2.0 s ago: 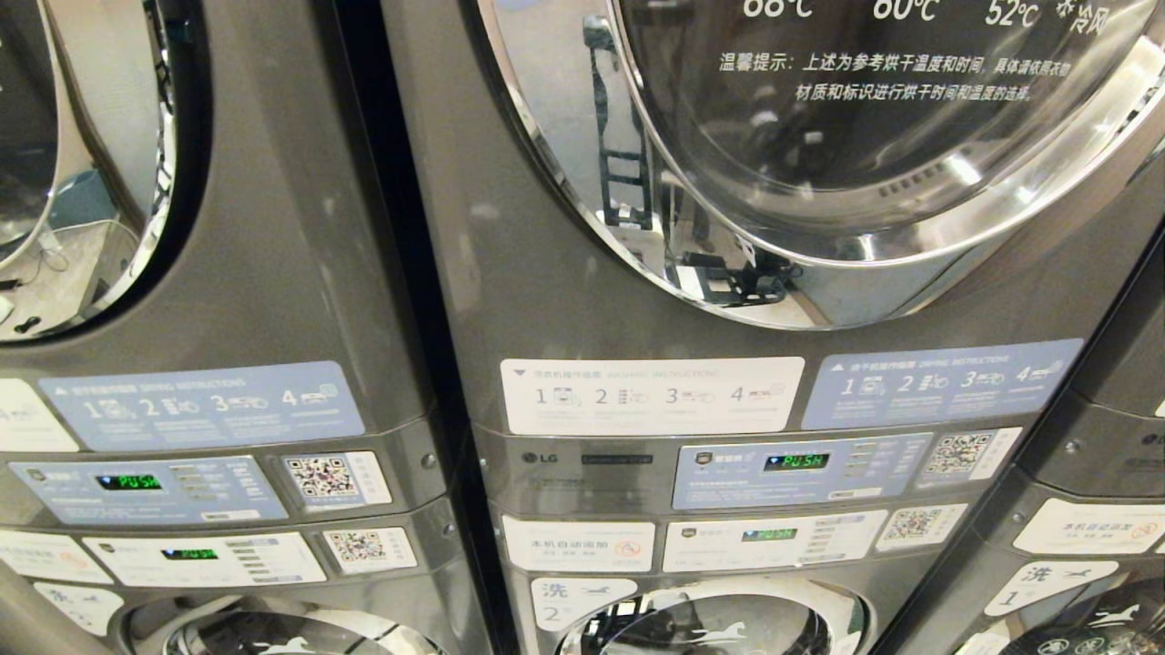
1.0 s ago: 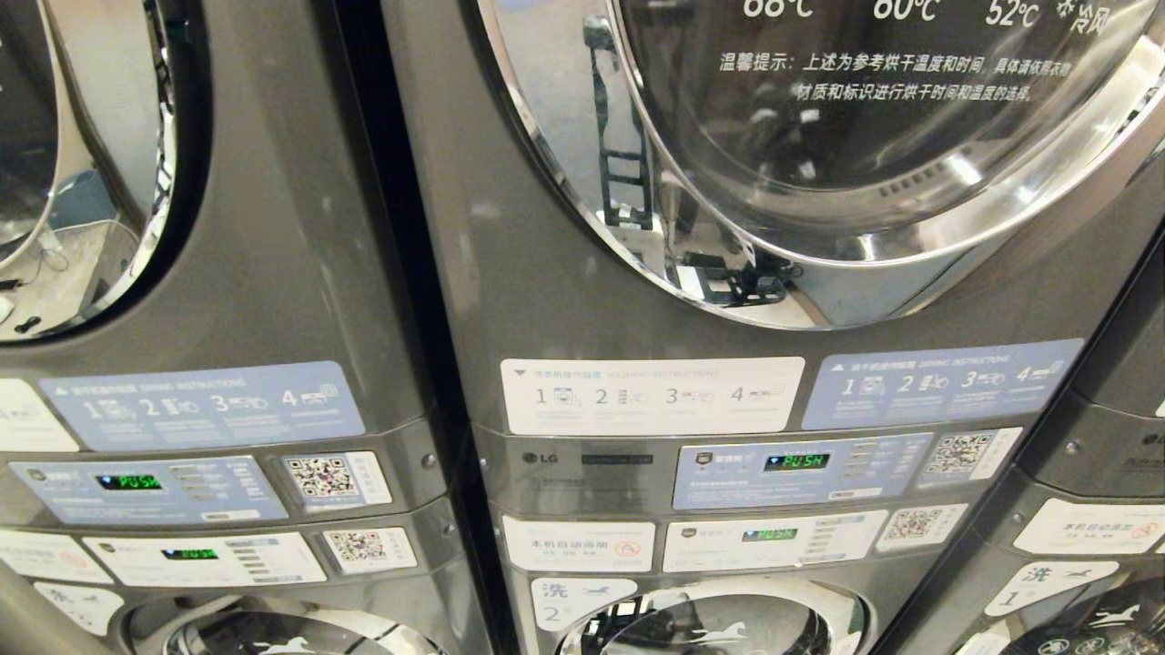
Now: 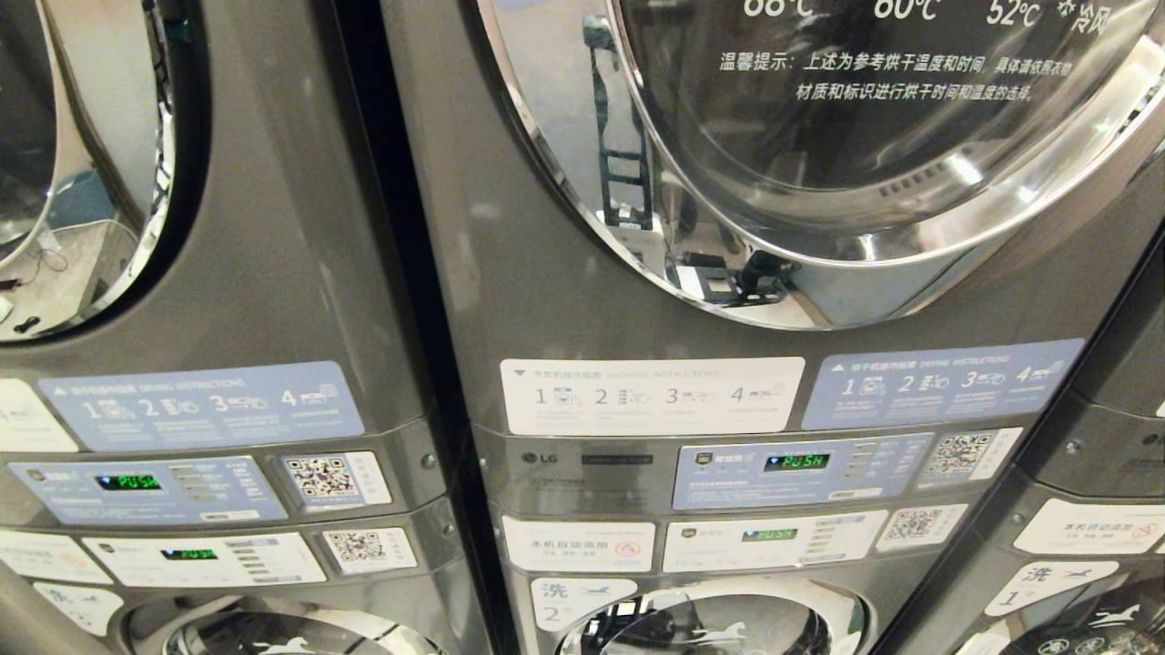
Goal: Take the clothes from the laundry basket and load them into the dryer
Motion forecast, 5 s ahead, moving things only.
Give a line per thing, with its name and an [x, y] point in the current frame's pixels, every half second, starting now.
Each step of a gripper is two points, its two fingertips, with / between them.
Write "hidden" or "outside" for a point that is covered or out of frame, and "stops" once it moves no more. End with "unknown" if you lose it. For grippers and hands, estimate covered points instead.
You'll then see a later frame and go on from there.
round chrome and glass dryer door: [841, 82] [841, 82] [841, 82] [841, 82] [841, 82] [841, 82] [838, 88] [850, 104] [927, 133] [949, 138] [954, 138]
right gripper: outside [825, 13]/[830, 0] [695, 13]/[702, 0] [570, 26]/[575, 7] [518, 48]/[522, 27] [489, 80]/[492, 60] [497, 114]/[498, 88] [621, 186]/[630, 146] outside outside outside

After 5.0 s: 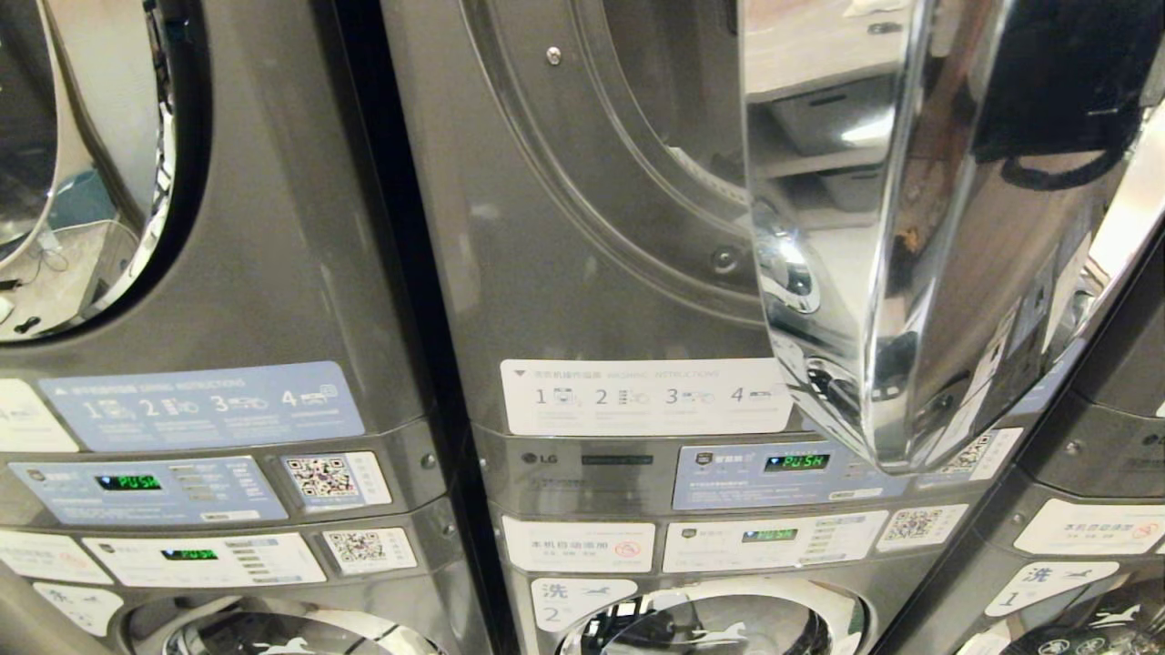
round chrome and glass dryer door: [954, 138] [946, 137] [1034, 182] [1133, 237] [1150, 255] [1156, 250] [1159, 239] stops

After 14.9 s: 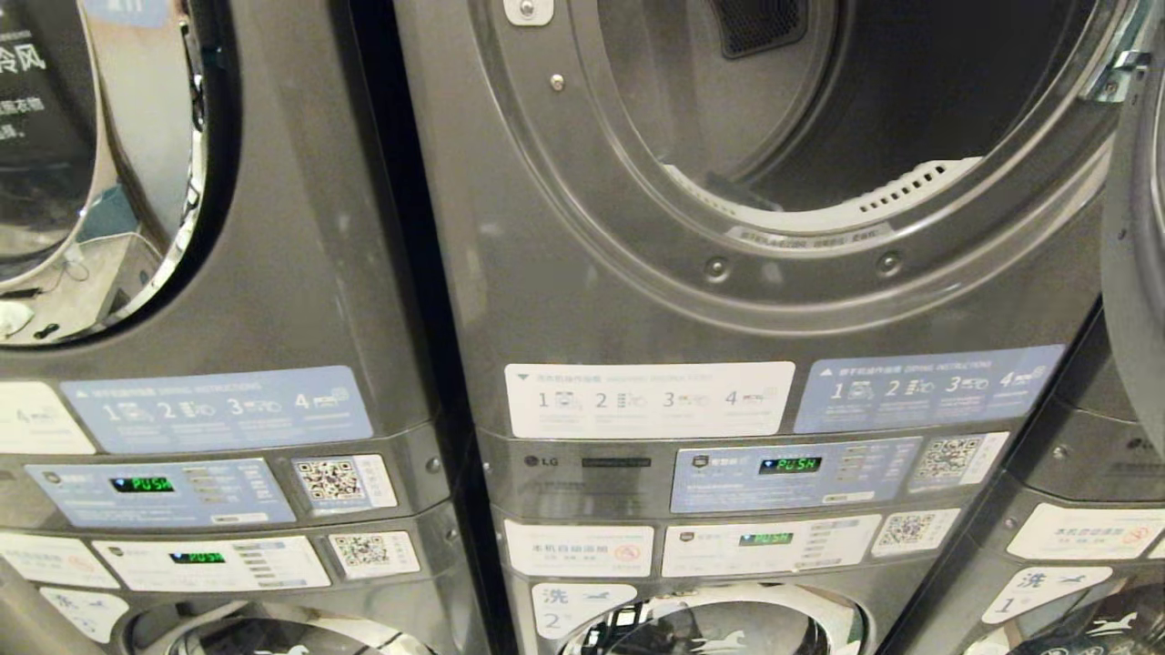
round chrome and glass dryer door: [1150, 233] [1131, 208] [1110, 191] [1099, 185] [1092, 182] [1092, 182] [1085, 182] [995, 177] [817, 165] [648, 155] [590, 155]

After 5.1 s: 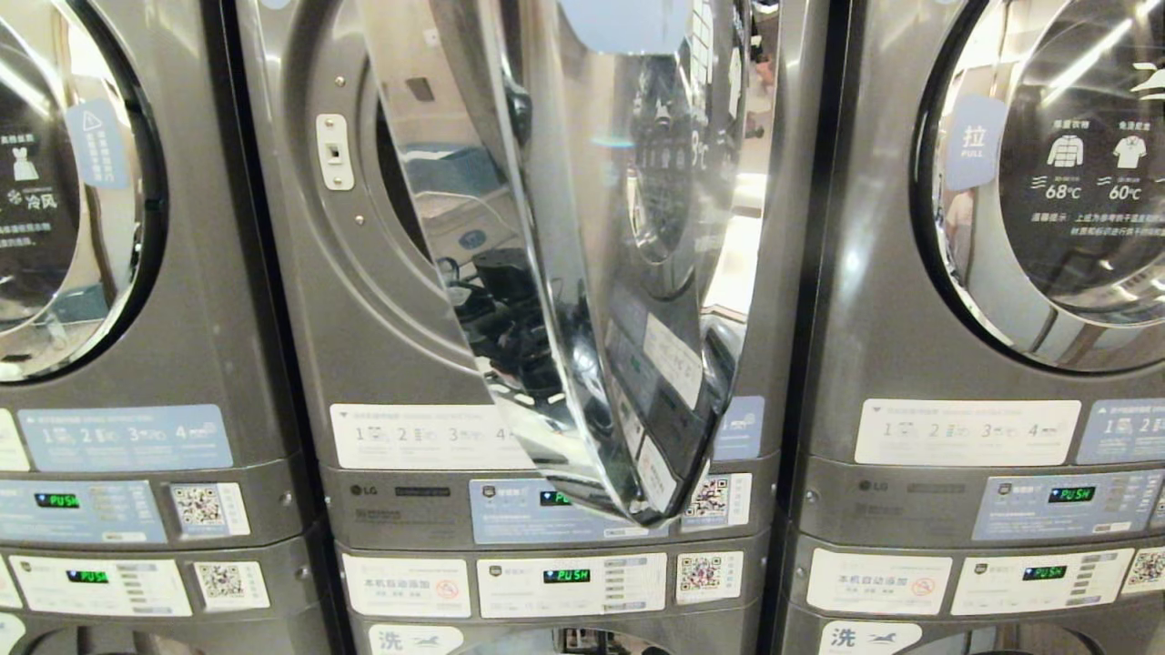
round chrome and glass dryer door: [582, 155] [581, 155] [598, 150] [616, 146] [617, 146] [619, 146] [630, 146] [652, 146] [853, 143] [962, 146] [956, 149]
left gripper: outside outside outside outside outside outside outside [590, 131]/[590, 107] [860, 70]/[861, 48] [998, 134]/[996, 116] [672, 89]/[670, 76]

